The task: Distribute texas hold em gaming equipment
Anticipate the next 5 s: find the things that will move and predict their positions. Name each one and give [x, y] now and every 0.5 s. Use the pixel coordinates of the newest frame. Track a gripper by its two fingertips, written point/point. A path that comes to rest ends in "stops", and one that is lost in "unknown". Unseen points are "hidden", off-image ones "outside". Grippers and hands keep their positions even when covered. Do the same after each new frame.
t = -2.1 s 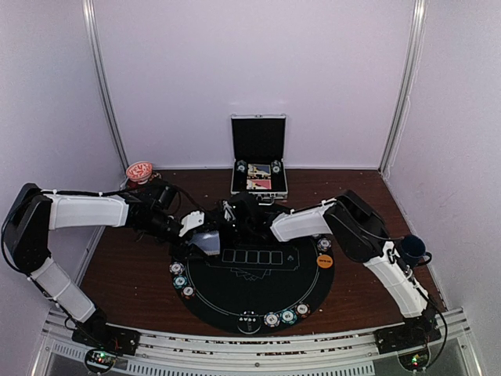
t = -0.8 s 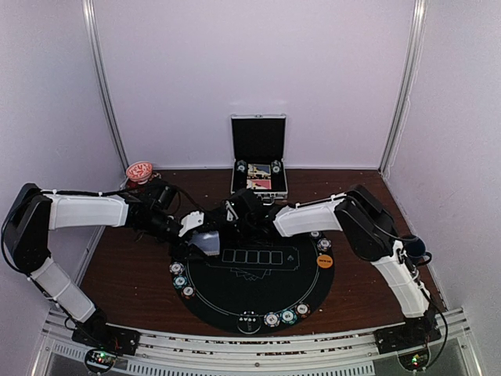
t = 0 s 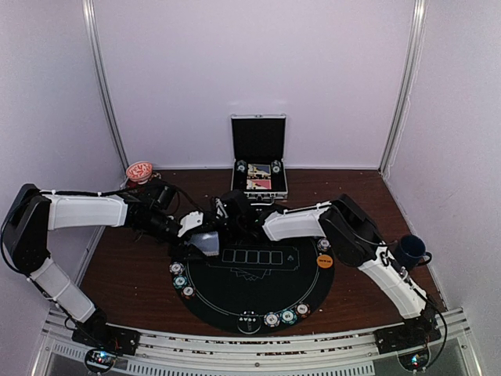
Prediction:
right gripper: [197, 227]/[200, 239] [217, 217]/[218, 230] [213, 223]/[215, 235] [209, 229]/[212, 241] [205, 236]/[209, 247] [206, 242]/[208, 249] [210, 243]/[211, 248] [216, 242]/[216, 245] [218, 241]/[219, 244] stops

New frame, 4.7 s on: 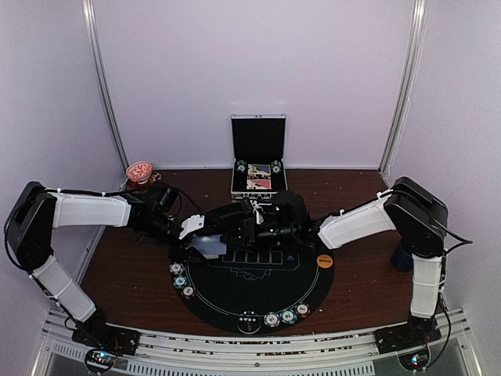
blue-backed playing card: [210, 244] [210, 244] [237, 244] [280, 250] [312, 262] [316, 269] [320, 276] stops
right gripper: [221, 239]/[222, 242] [220, 242]/[221, 244] [246, 242]/[247, 245] [289, 248]/[290, 250] [320, 260]/[321, 263] [324, 267]/[325, 270] [328, 273]/[329, 277] [325, 253]/[327, 261] [294, 237]/[296, 248] [227, 238]/[230, 248] [208, 241]/[211, 250]

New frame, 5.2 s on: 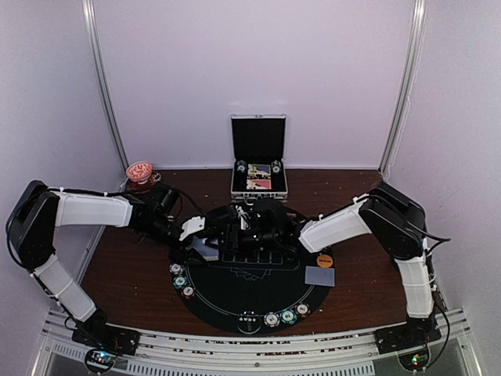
blue-backed playing card: [204, 248] [204, 248] [208, 247] [218, 244] [234, 235] [237, 255] [233, 288] [229, 309] [225, 313] stops
right gripper: [205, 243]/[208, 251] [208, 247]/[209, 251] [214, 245]/[215, 248] [225, 241]/[225, 243] [239, 229]/[240, 232] [241, 248]/[242, 251] [236, 280]/[237, 282] [231, 300]/[233, 302] [226, 303]/[229, 305] [227, 295]/[234, 299] [234, 267]/[242, 272]

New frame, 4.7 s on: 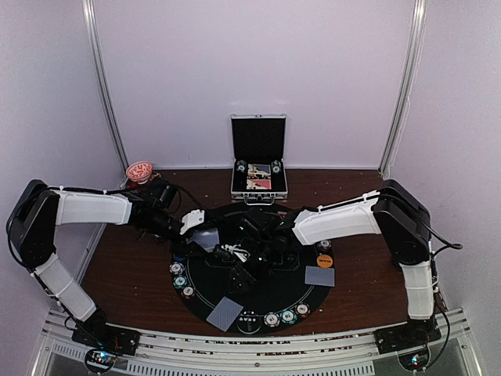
deck of blue-backed cards: [204, 240] [204, 246] [204, 246] [204, 246] [204, 247] [203, 248] [202, 248] [195, 242] [188, 238] [186, 233] [186, 233]
blue-backed playing card: [204, 239] [204, 244] [204, 244] [204, 244] [204, 244] [210, 245] [218, 243] [230, 224] [205, 227] hidden hidden
blue-backed playing card: hidden hidden hidden hidden hidden hidden [202, 247] [195, 241] [188, 236] [186, 231] [186, 230]
left gripper: [207, 253]/[213, 226] [206, 258]/[213, 232] [206, 258]/[213, 232] [206, 259]/[213, 232] [206, 259]/[213, 233] [204, 261]/[212, 234] [203, 261]/[211, 234] [197, 256]/[205, 228] [191, 251]/[198, 224] [187, 246]/[194, 218] [187, 246]/[194, 218]
right gripper: [230, 287]/[238, 291] [237, 248]/[246, 255] [220, 235]/[224, 245] [210, 241]/[214, 248] [206, 243]/[209, 248] [214, 243]/[215, 246] [223, 240]/[224, 243] [236, 220]/[236, 222] [212, 224]/[213, 226] [195, 229]/[195, 231] [193, 231]/[194, 233]

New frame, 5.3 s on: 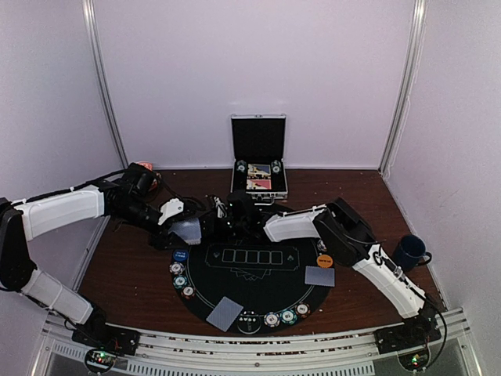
left gripper: [187, 246]/[194, 218] [187, 246]/[194, 218] [187, 246]/[194, 218] [188, 247]/[194, 218] [189, 248]/[195, 220] [189, 249]/[196, 221] [190, 250]/[197, 222] [191, 251]/[198, 224] stops
right gripper: [193, 231]/[193, 233] [193, 229]/[195, 235] [193, 223]/[196, 234] [197, 216]/[199, 227] [210, 212]/[211, 223] [220, 209]/[222, 220] [210, 219]/[212, 228] [200, 228]/[202, 236] [193, 236]/[195, 242] [197, 235]/[199, 239] [201, 234]/[202, 239]

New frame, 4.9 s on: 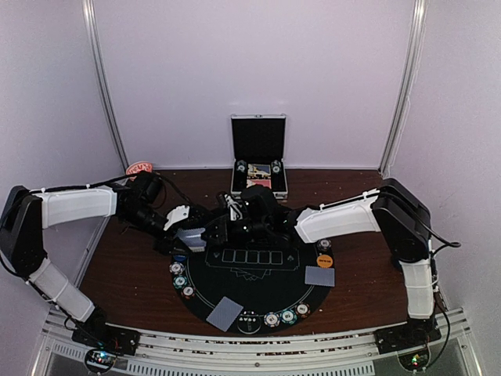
blue-backed playing card: [191, 237] [191, 237] [192, 237] [199, 237] [219, 235] [250, 236] [301, 250] [323, 268] [322, 271] [320, 273] [319, 274]
right gripper: [201, 236]/[202, 239] [199, 230]/[202, 239] [193, 235]/[195, 241] [203, 235]/[203, 238] [223, 231]/[224, 234] [254, 231]/[255, 233] [305, 246]/[306, 248] [326, 264]/[327, 267] [326, 267]/[326, 269] stops

